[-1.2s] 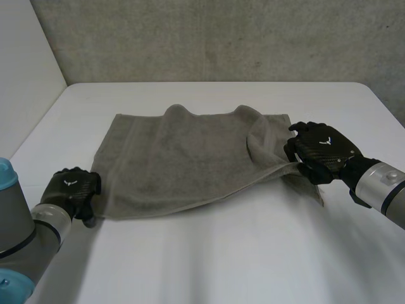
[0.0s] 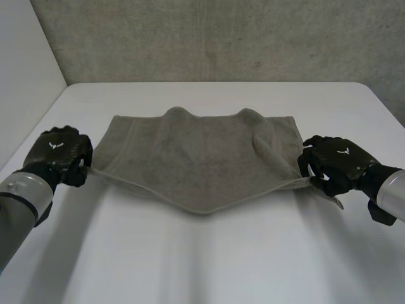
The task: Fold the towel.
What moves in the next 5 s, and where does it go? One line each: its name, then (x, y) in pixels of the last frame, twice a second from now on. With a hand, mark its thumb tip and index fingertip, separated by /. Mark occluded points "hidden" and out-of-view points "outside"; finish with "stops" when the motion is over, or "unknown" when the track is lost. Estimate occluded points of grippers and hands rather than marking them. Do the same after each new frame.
gray towel: (202, 158) (202, 160) (203, 159) (204, 160) (208, 155) (218, 177) (215, 169) (213, 162) (212, 161) (213, 163) (216, 163)
left hand: (85, 172)/(88, 165) (78, 172)/(81, 166) (71, 166)/(75, 158) (71, 164)/(75, 156) (74, 174)/(80, 167) (72, 187)/(78, 181) (86, 165)/(91, 157) (99, 144)/(104, 134) (105, 147)/(109, 119) (107, 165)/(111, 115) (108, 177)/(113, 127)
right hand: (312, 181)/(305, 176) (309, 203)/(299, 193) (308, 211)/(303, 198) (307, 209)/(302, 194) (347, 174)/(340, 168) (368, 193)/(359, 188) (344, 169)/(335, 161) (321, 144)/(310, 133) (320, 147)/(307, 123) (333, 165)/(319, 131) (346, 171)/(340, 163)

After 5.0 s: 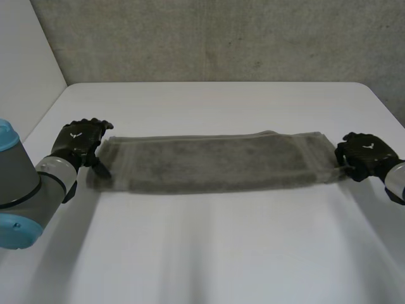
gray towel: (216, 163) (219, 165) (221, 168) (223, 170) (223, 170) (224, 170) (221, 172) (210, 175) (204, 174) stops
left hand: (108, 177)/(113, 127) (117, 175)/(123, 124) (127, 174)/(134, 120) (146, 177)/(156, 122) (181, 195)/(192, 142) (177, 198)/(186, 147) (164, 193)/(172, 140) (147, 186)/(153, 131) (147, 167)/(148, 112) (171, 166)/(173, 112) (189, 192)/(193, 143)
right hand: (346, 171)/(340, 163) (317, 170)/(301, 153) (287, 169)/(262, 143) (270, 178)/(241, 146) (292, 203)/(278, 179) (296, 197)/(286, 181) (274, 181)/(264, 169) (214, 168)/(201, 155) (193, 190)/(175, 160) (228, 189)/(208, 136) (228, 194)/(215, 148)

